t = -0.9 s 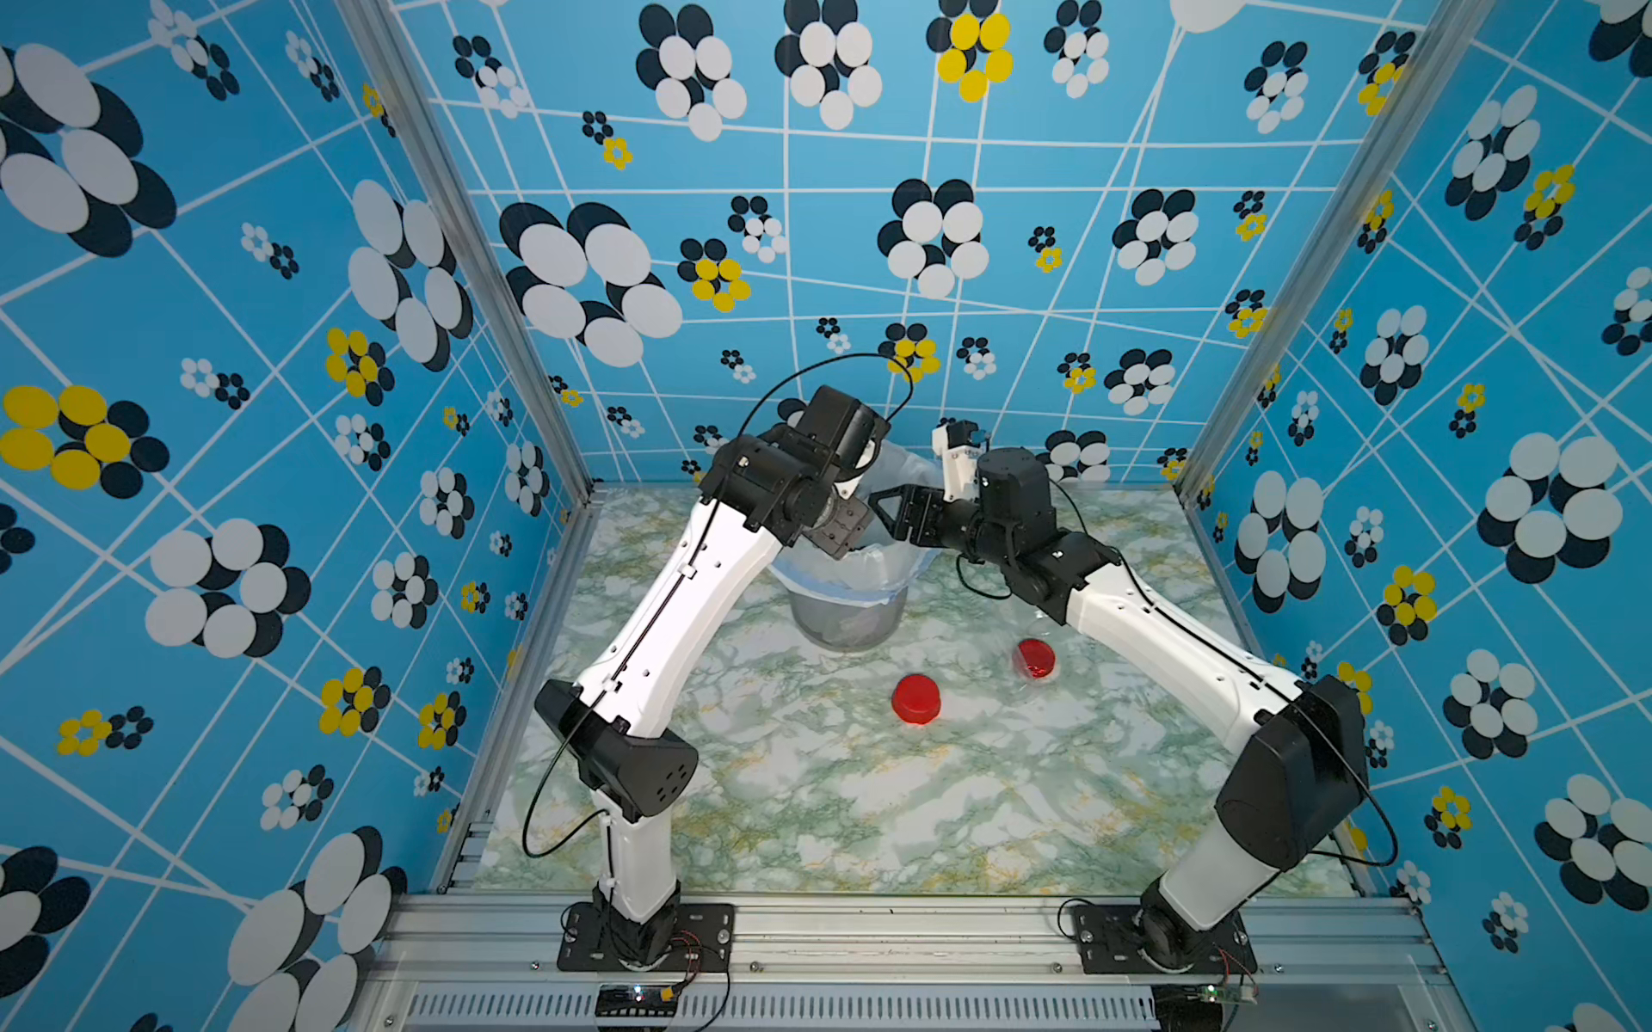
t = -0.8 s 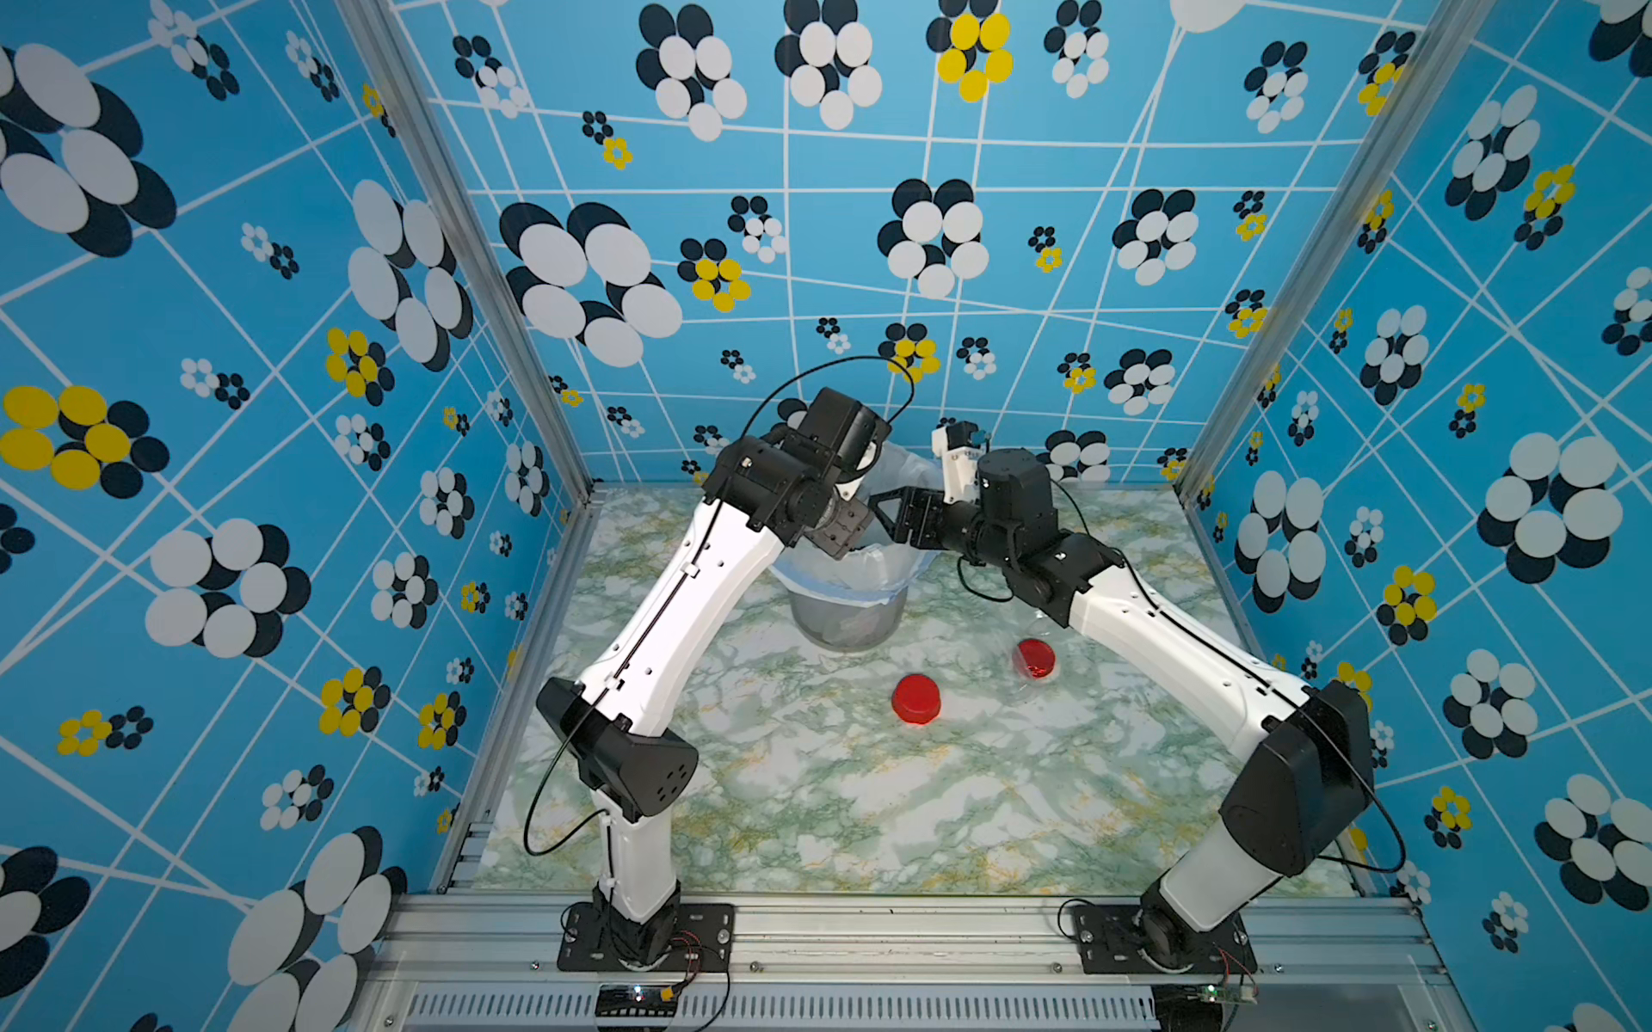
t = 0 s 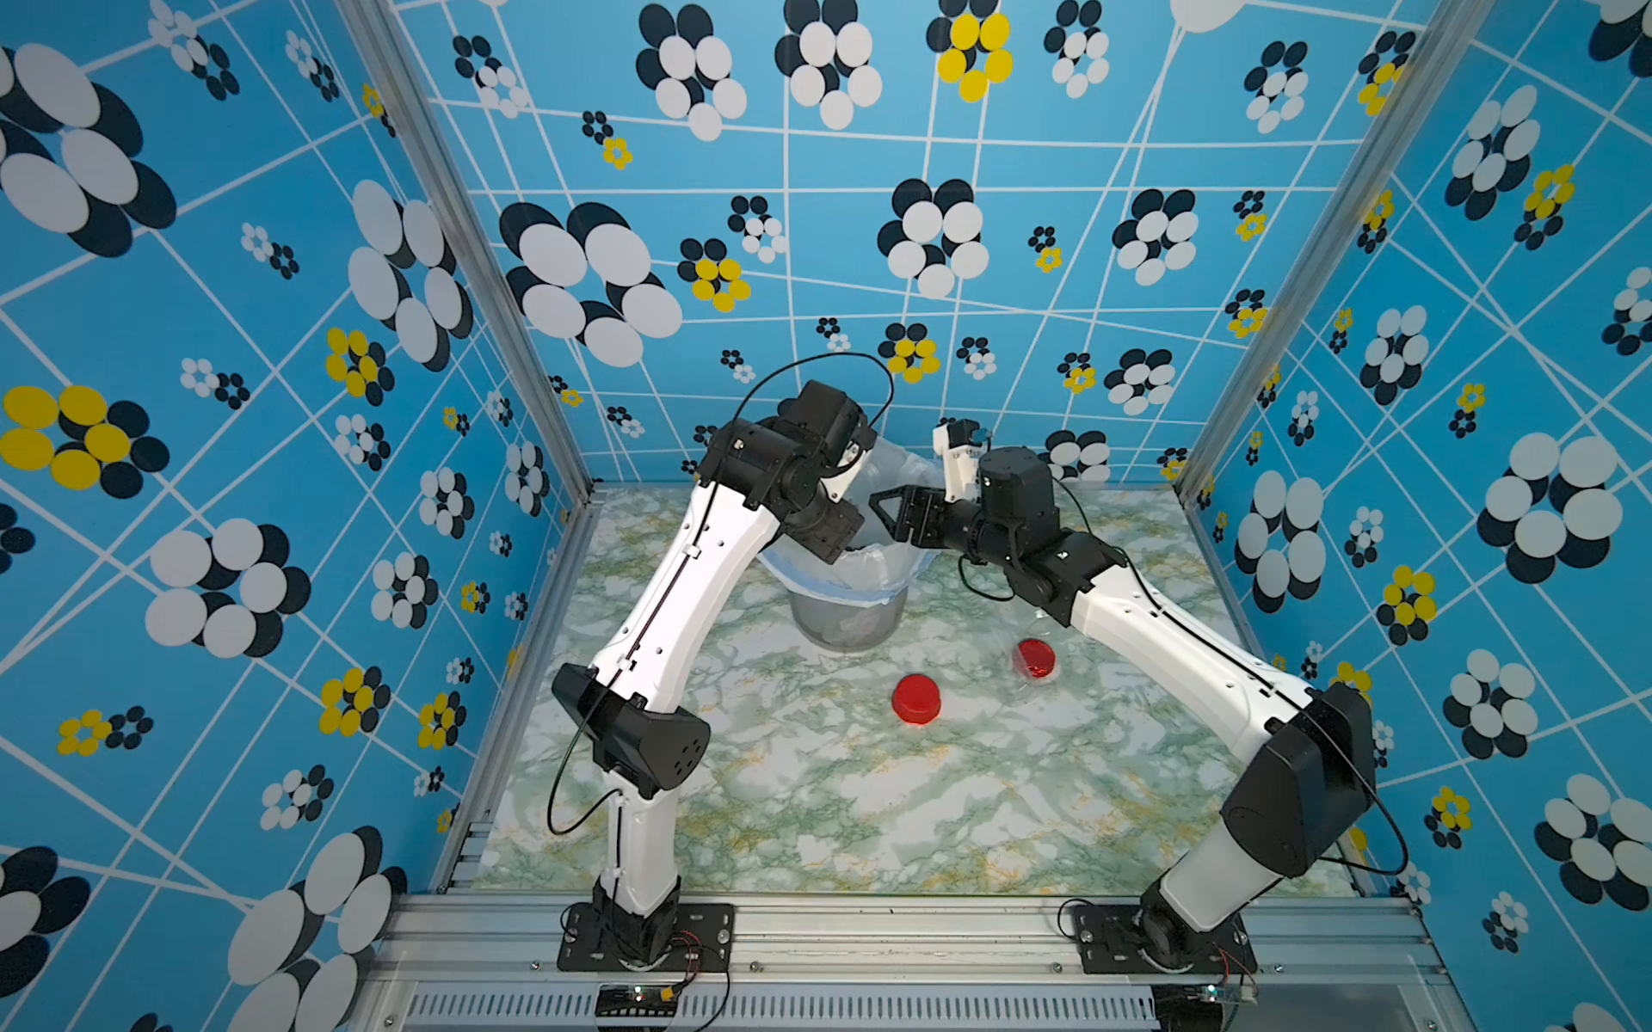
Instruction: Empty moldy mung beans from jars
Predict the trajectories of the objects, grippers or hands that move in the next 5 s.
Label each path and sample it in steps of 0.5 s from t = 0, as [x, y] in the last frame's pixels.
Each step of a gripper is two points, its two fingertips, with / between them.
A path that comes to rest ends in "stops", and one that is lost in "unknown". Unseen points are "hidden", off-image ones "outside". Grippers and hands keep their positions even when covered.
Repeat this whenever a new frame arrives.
clear open jar: [867, 539] [867, 534] [863, 534] [862, 534] [864, 534] [866, 534] [869, 538] [879, 544] [897, 549] [914, 556] [930, 567]
robot's left gripper: [799, 512]/[840, 542] [793, 519]/[834, 550] [799, 521]/[843, 554] [809, 518]/[851, 549] [803, 503]/[847, 534] [804, 488]/[850, 517] [800, 503]/[849, 532] [848, 501]/[897, 533] [875, 493]/[926, 527] [894, 509]/[944, 548] [907, 524]/[960, 571]
robot's right gripper: [871, 499]/[907, 503] [870, 489]/[906, 493] [864, 482]/[901, 486] [859, 487]/[894, 492] [866, 480]/[903, 485] [878, 494]/[918, 497] [907, 485]/[946, 494] [889, 492]/[913, 510] [895, 470]/[909, 494] [897, 464]/[907, 478] [909, 480]/[931, 489]

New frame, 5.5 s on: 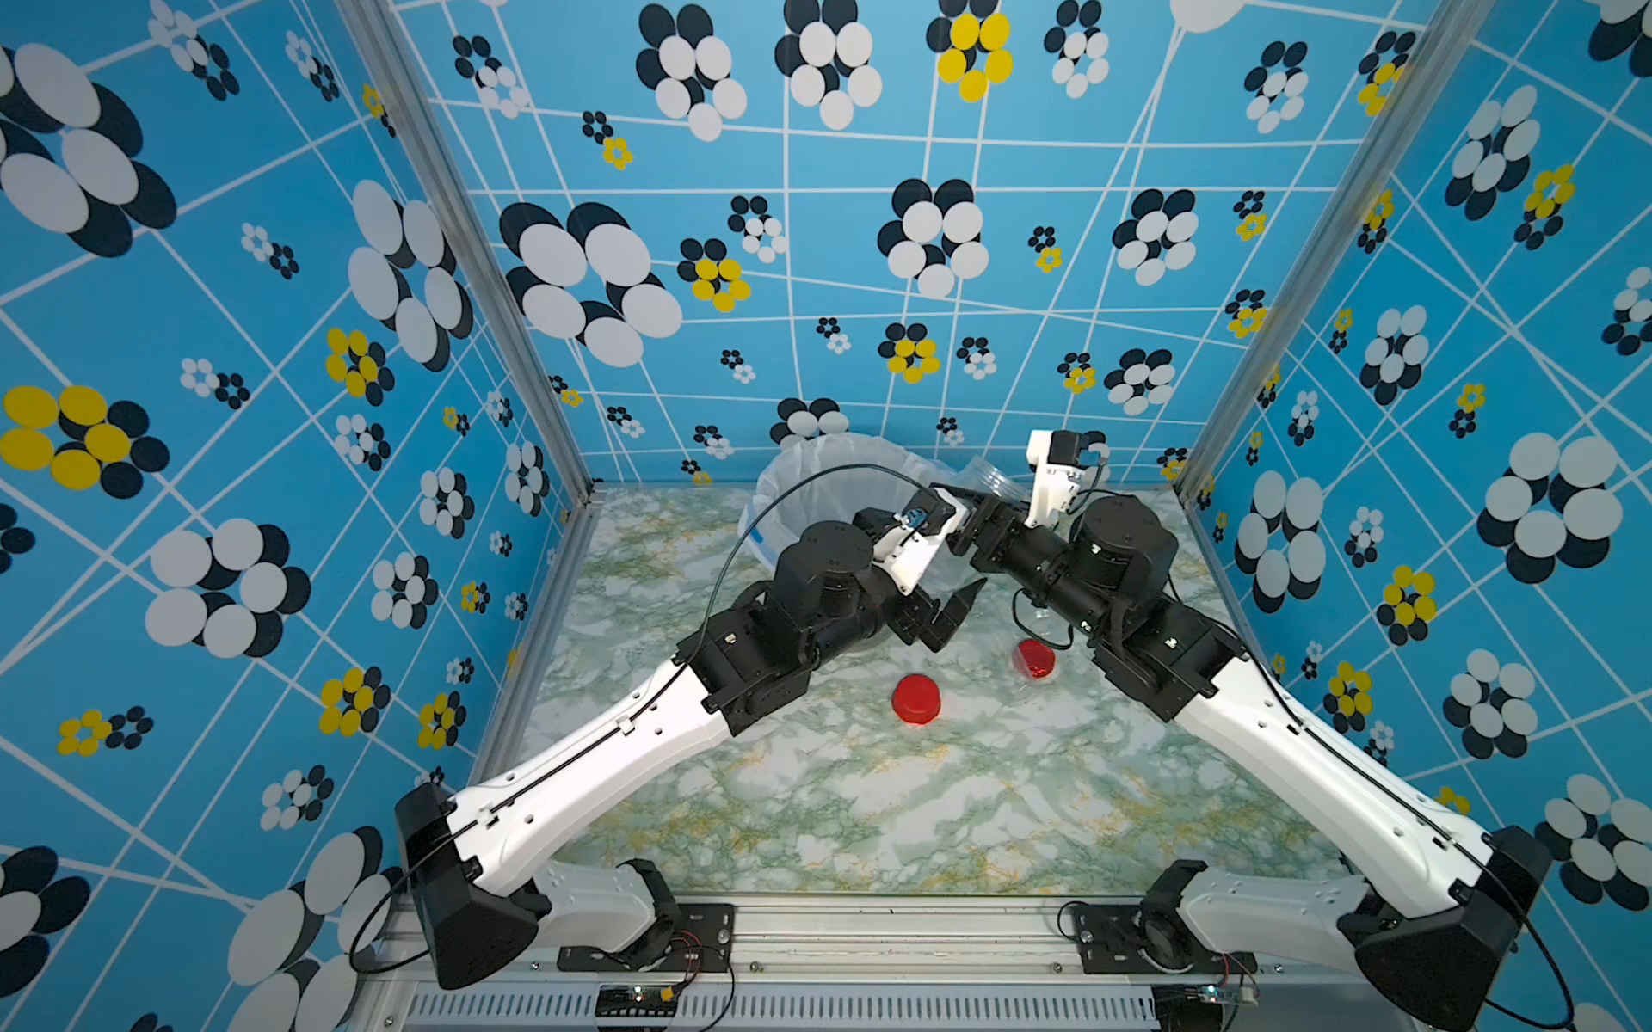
clear open jar: [945, 578] [904, 616] [856, 660] [816, 691] [802, 693] [798, 699] [809, 704] [812, 716] [788, 747] [765, 771] [756, 783]
robot's left gripper: [920, 522]/[983, 582] [843, 568]/[911, 621] [761, 607]/[836, 643] [710, 624]/[787, 643] [691, 644]/[766, 653] [698, 648]/[771, 658] [694, 649]/[767, 657] [672, 624]/[744, 627] [654, 646]/[722, 646] [645, 644]/[712, 641] [649, 637]/[713, 634]
robot's right gripper: [931, 489]/[962, 496] [966, 554]/[1011, 553] [915, 629]/[955, 617] [853, 670]/[890, 651] [819, 674]/[853, 654] [805, 687]/[854, 655] [824, 668]/[877, 634] [982, 603]/[1052, 585] [1117, 628]/[1187, 646] [1105, 623]/[1171, 639] [1090, 617]/[1154, 629]

